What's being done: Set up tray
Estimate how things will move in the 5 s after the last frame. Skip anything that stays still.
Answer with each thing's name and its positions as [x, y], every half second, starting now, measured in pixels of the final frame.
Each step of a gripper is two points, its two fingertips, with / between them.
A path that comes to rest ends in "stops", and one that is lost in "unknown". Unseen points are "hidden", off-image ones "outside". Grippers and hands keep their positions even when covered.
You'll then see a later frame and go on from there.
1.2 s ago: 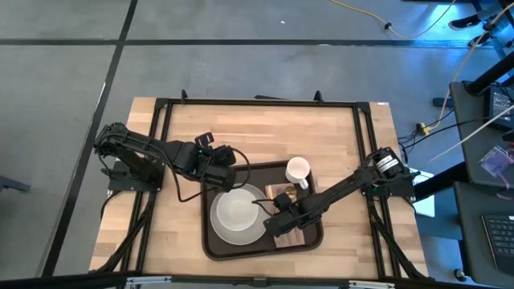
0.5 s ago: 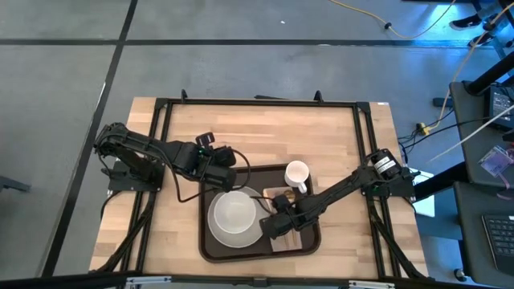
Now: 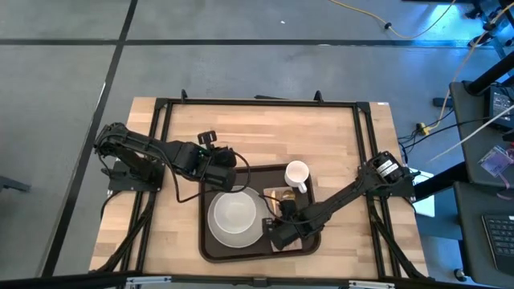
robot's left gripper: [225, 156]/[225, 158] [225, 155]/[225, 157] [225, 155]/[226, 157] [225, 155]/[226, 157] [225, 155]/[226, 157] [225, 155]/[226, 157] [225, 155]/[225, 157] [225, 153]/[225, 155] [231, 157]/[232, 158] [241, 135]/[241, 137] [210, 125]/[210, 126]
robot's right gripper: [276, 227]/[277, 227] [275, 225]/[276, 225] [274, 226]/[275, 226] [272, 226]/[274, 226] [270, 227]/[275, 226] [272, 225]/[278, 225] [284, 224]/[291, 223] [306, 220]/[311, 217] [316, 191]/[318, 186] [345, 174]/[343, 170] [354, 160]/[352, 156]

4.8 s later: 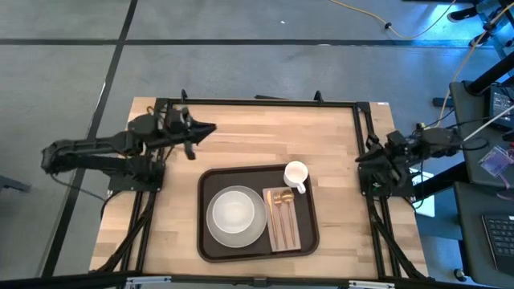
robot's left gripper: [218, 126]/[219, 127] [205, 125]/[205, 127] [202, 124]/[202, 125] [196, 124]/[196, 125] [190, 118]/[191, 119] stops
robot's right gripper: [357, 167]/[354, 163] [352, 160]/[351, 156] [341, 162]/[340, 158] [337, 160]/[336, 156] [330, 171]/[329, 167] [328, 169]/[326, 165] [325, 155]/[325, 152] stops

